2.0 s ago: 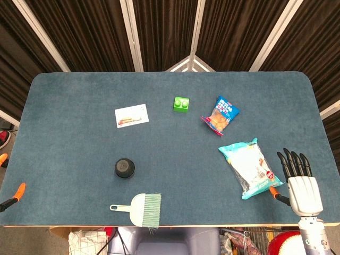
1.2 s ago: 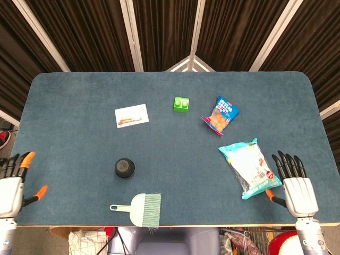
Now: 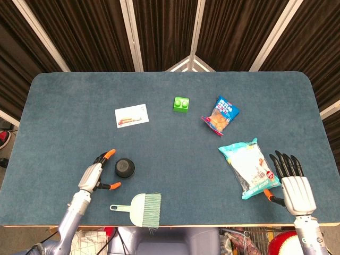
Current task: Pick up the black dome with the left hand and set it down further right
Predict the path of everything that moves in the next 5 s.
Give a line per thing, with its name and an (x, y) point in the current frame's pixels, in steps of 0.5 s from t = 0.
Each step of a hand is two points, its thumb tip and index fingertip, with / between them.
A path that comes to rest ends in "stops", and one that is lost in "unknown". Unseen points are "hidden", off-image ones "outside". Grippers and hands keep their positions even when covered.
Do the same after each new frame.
black dome cup: (124, 168) (124, 168) (125, 169) (122, 166) (118, 156) (111, 151) (106, 155) (99, 150) (106, 153) (99, 152) (95, 152)
black round dice tray: (125, 169) (125, 169) (126, 170) (123, 167) (120, 157) (113, 152) (108, 156) (101, 150) (109, 153) (103, 153) (98, 153)
left robot hand: (121, 183)/(115, 150) (127, 185)/(123, 151) (130, 183)/(126, 150) (127, 177)/(122, 145) (124, 168)/(118, 134) (117, 163)/(110, 128) (112, 167)/(107, 136) (105, 162)/(100, 129) (113, 168)/(108, 129) (107, 167)/(101, 129) (102, 164)/(96, 132)

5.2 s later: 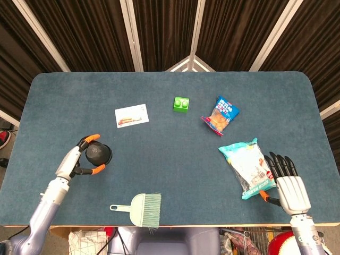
black dome cup: (98, 154) (108, 155) (115, 156) (119, 158) (119, 157) (120, 158) (122, 157) (125, 155) (141, 155) (156, 158) (155, 155)
black round dice tray: (101, 155) (110, 156) (117, 157) (120, 160) stops
left robot hand: (105, 165)/(99, 135) (114, 166)/(109, 138) (121, 166)/(116, 140) (123, 168)/(121, 143) (121, 166)/(120, 142) (120, 165)/(119, 140) (122, 164)/(121, 139) (125, 163)/(125, 139) (141, 162)/(141, 139) (154, 167)/(156, 143) (141, 172)/(142, 138)

